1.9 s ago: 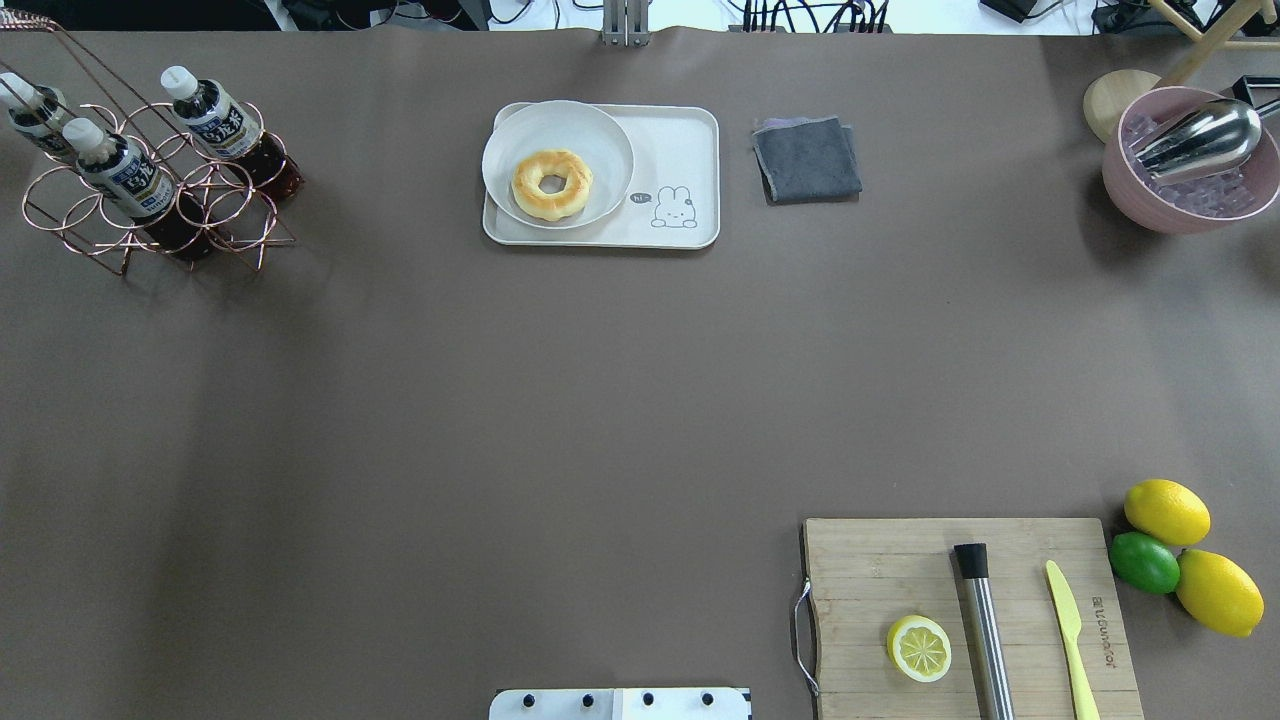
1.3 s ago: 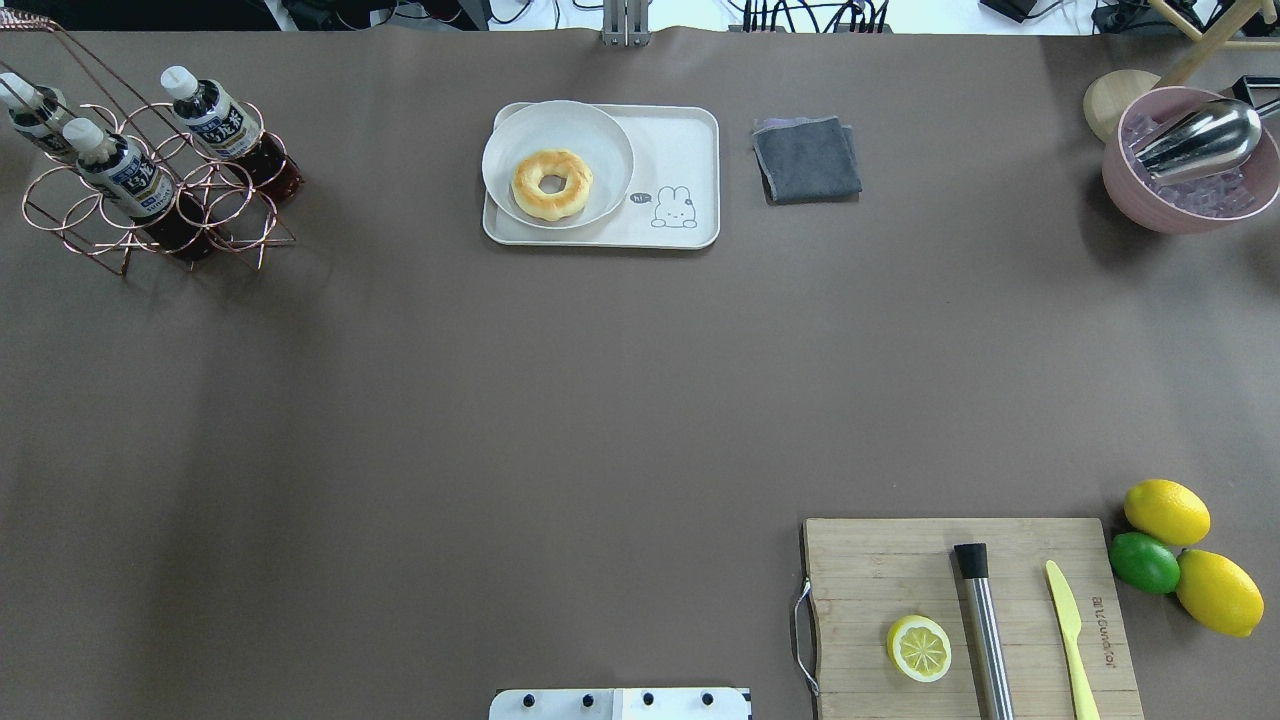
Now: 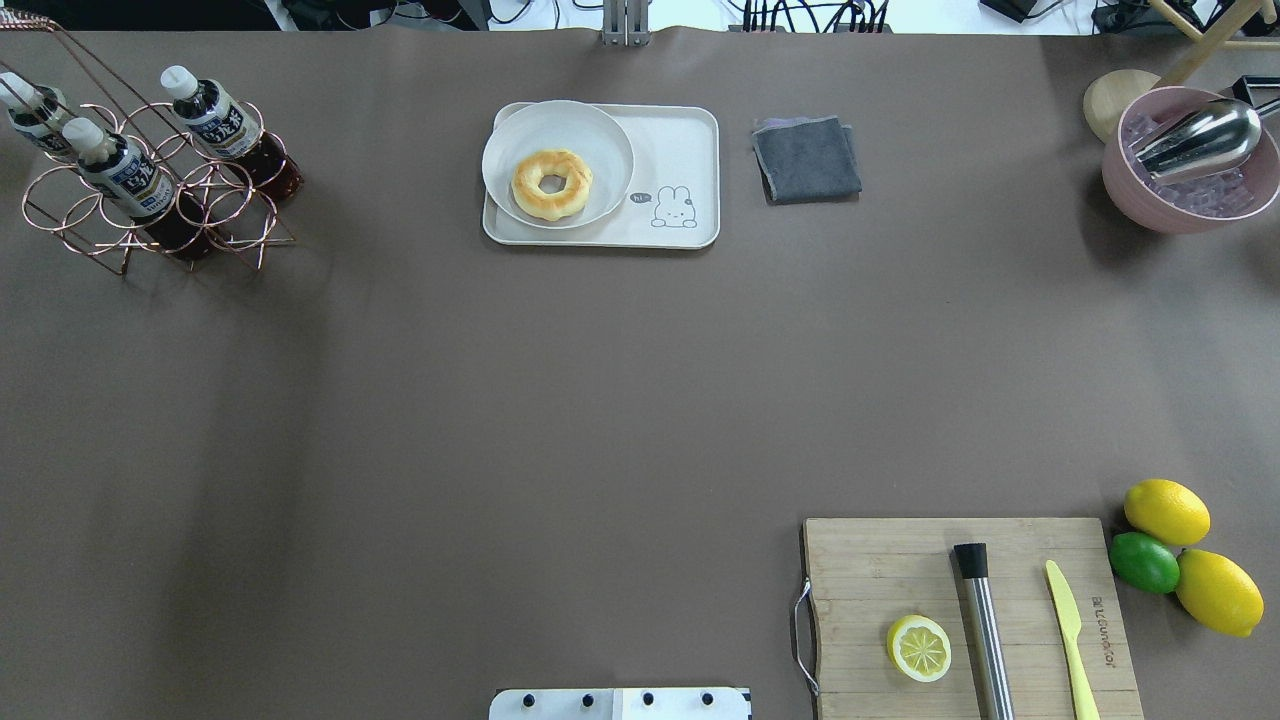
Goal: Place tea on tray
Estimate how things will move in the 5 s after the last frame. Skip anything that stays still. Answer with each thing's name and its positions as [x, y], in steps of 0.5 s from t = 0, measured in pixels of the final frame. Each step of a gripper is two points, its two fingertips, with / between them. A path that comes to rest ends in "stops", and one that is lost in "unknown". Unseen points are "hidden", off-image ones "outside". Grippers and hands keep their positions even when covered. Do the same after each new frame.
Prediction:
robot's left gripper: outside outside outside/[5, 265] outside/[79, 220] [11, 183]/[101, 199] [37, 150]/[124, 167] [39, 117]/[123, 133] [51, 118]/[126, 132] [67, 132]/[132, 144] [79, 145]/[132, 154] [61, 130]/[115, 139]

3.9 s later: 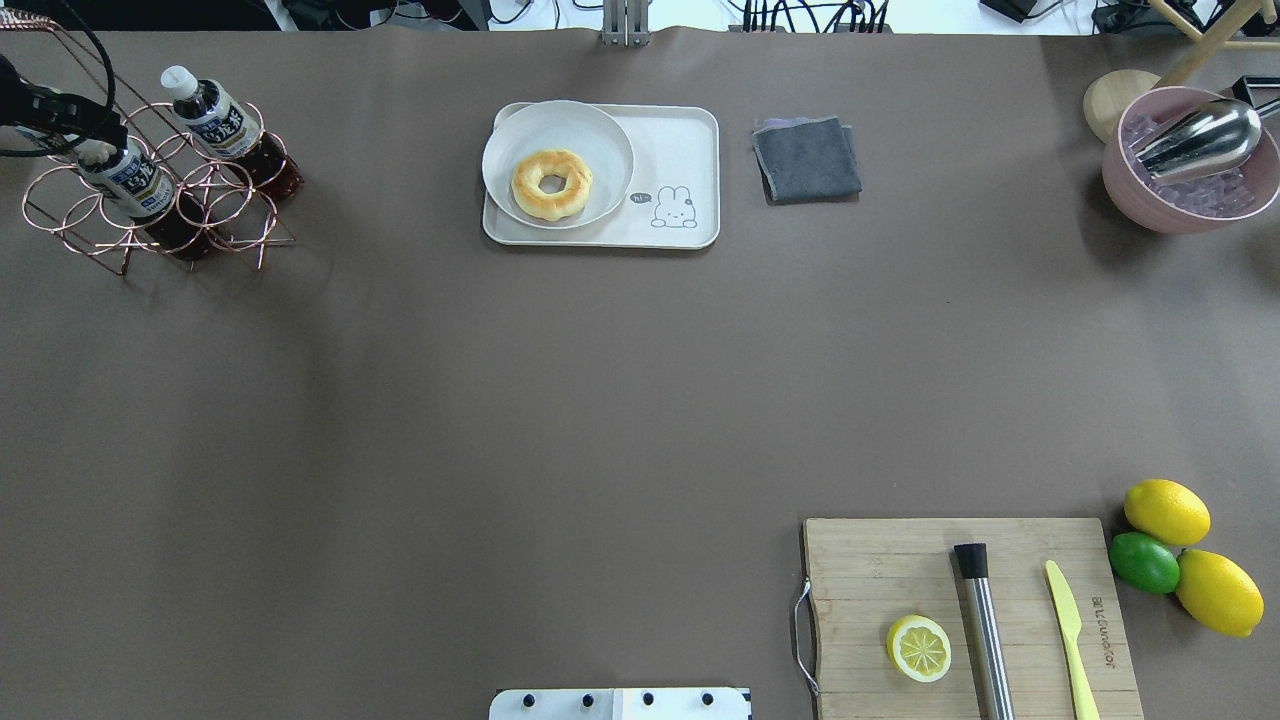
tea bottle with white cap: [144, 194] [144, 194] [144, 194] [144, 194] [144, 194] [142, 189] [124, 163] [94, 147] [88, 166] [169, 217] [250, 267]
robot's left gripper: [63, 126]/[128, 138] [80, 145]/[134, 155] [65, 133]/[118, 141] [61, 127]/[115, 136] [76, 132]/[117, 138] [86, 124]/[115, 129] [67, 93]/[96, 96] [16, 59]/[47, 63] outside/[6, 85] outside [64, 179]/[98, 179]

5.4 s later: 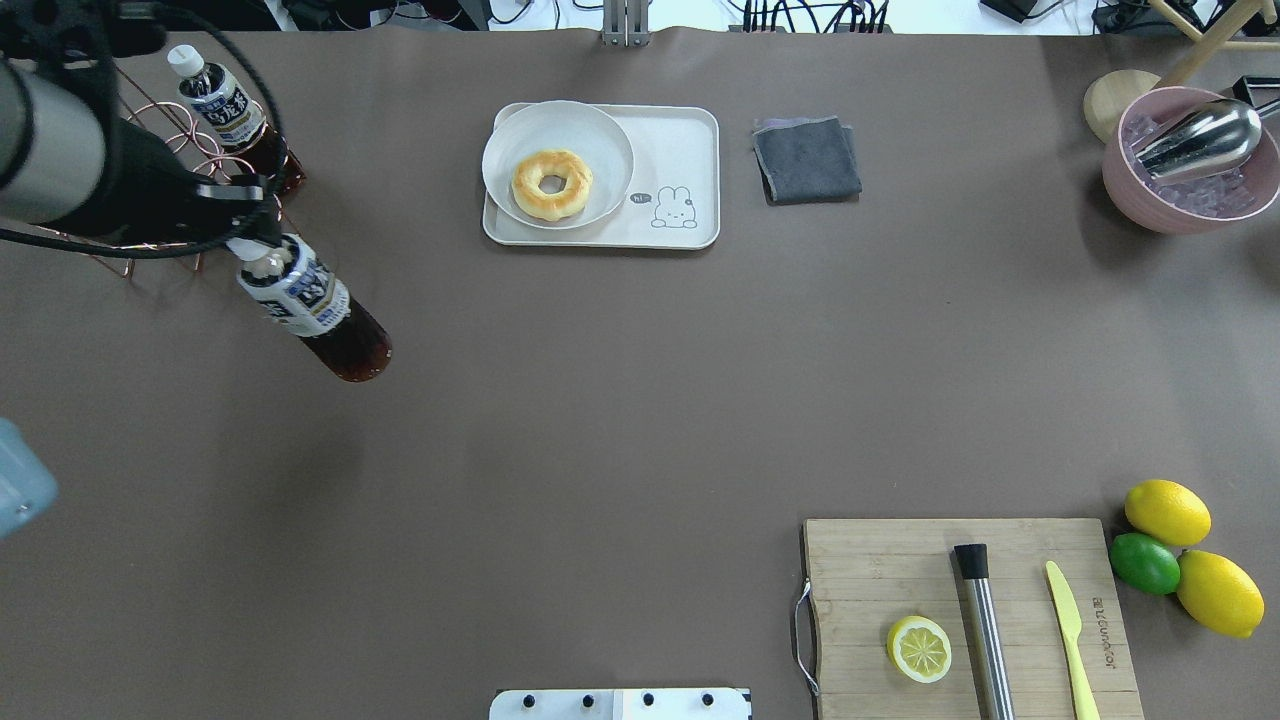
tea bottle with white cap: [312, 306] [435, 331] [557, 356] [587, 364] [599, 370] [611, 376] [615, 383] stops
robot's left gripper: [244, 238]/[281, 235] [436, 294]/[474, 288] [533, 308]/[569, 302] [581, 325]/[617, 320] [591, 328]/[625, 323] [588, 335]/[622, 331] [593, 342]/[627, 338] [591, 344]/[624, 341] [565, 345]/[651, 336] [518, 295]/[617, 292] [427, 237]/[517, 234]

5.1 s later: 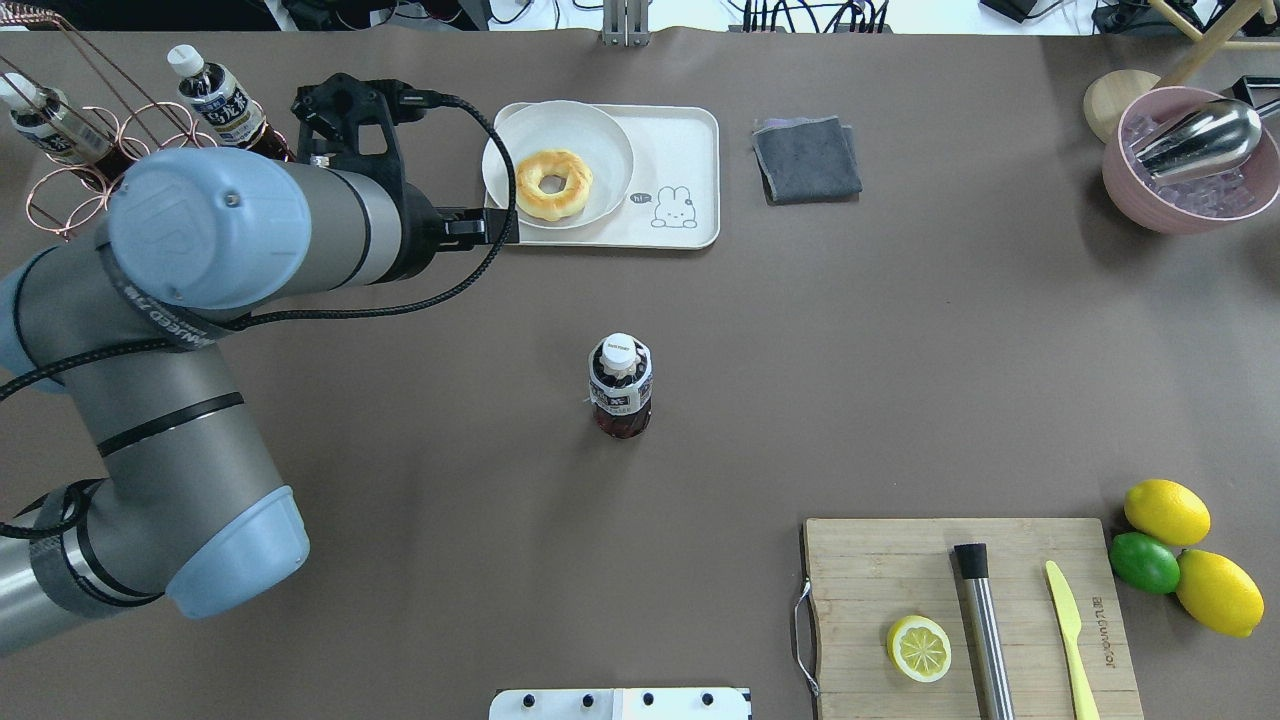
robot's left gripper: [416, 233]/[504, 230] [385, 213]/[461, 206] [316, 218]/[387, 208] [52, 222]/[119, 235] outside outside outside stops
robot's right gripper: outside outside outside outside [1015, 217]/[1096, 221] [763, 282]/[864, 286] [635, 342]/[740, 345] [577, 360]/[677, 363] [564, 356]/[662, 360] [567, 349]/[662, 352] [573, 348]/[661, 351]

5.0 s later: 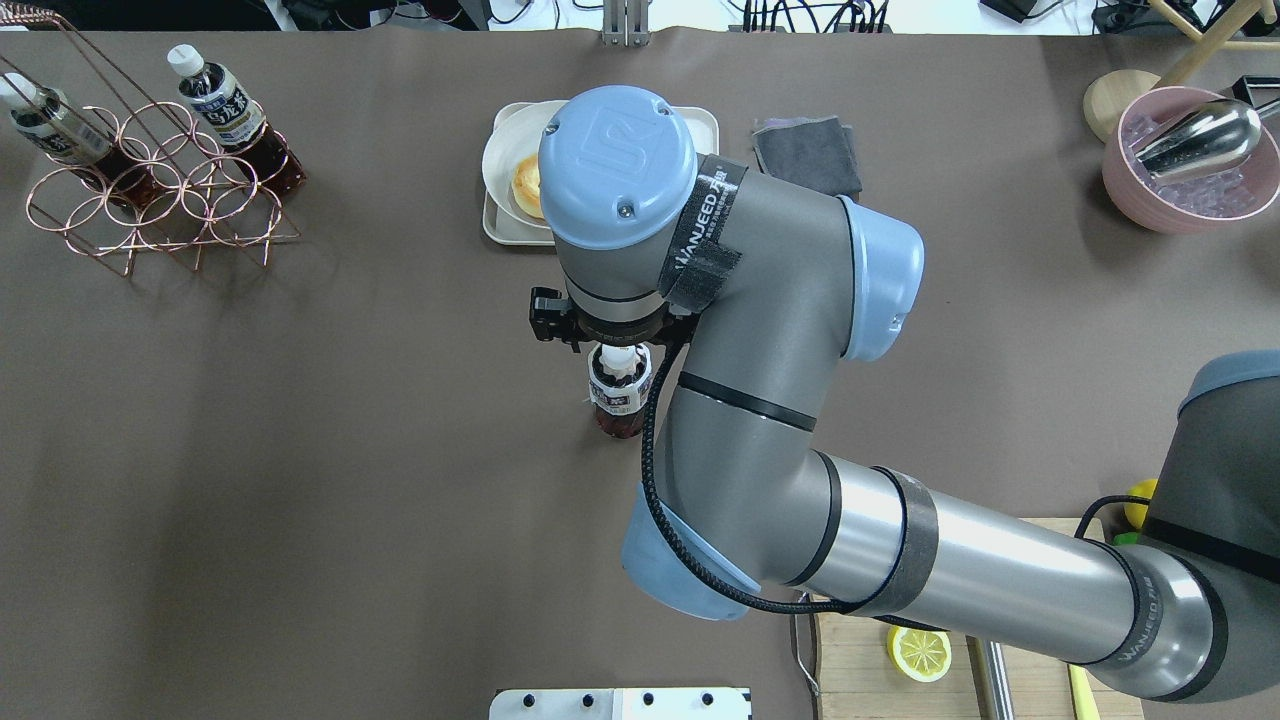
tea bottle with white cap: [622, 388] [622, 388] [625, 336] [646, 231] [669, 150] [683, 119] [690, 127] [688, 138] stops
robot's right gripper: [572, 348]/[662, 351] [595, 353]/[637, 355] [603, 303]/[637, 305] [625, 175]/[659, 177] [652, 75]/[684, 77] [666, 61]/[695, 63] [674, 73]/[702, 75] [672, 87]/[700, 89] [650, 76]/[710, 81] [673, 76]/[764, 85] [863, 145]/[963, 143]

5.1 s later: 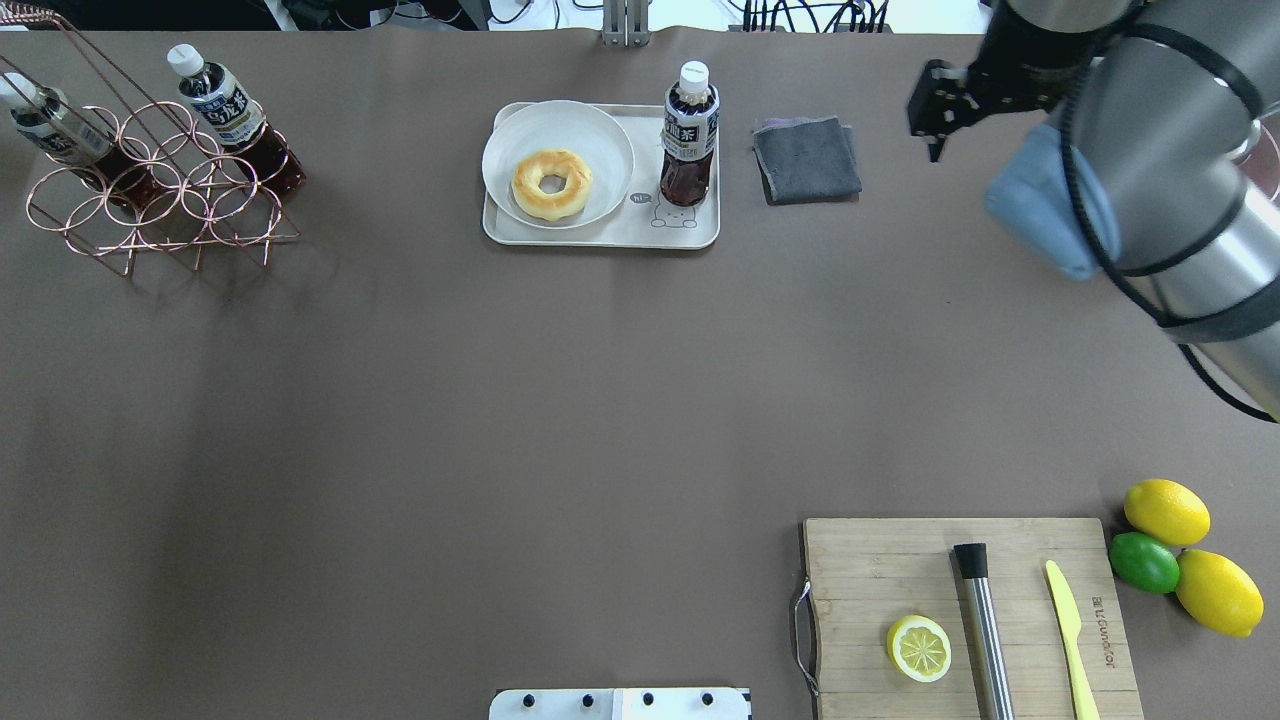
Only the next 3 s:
robot's right gripper: [952, 162]/[1053, 152] outside outside outside outside stops

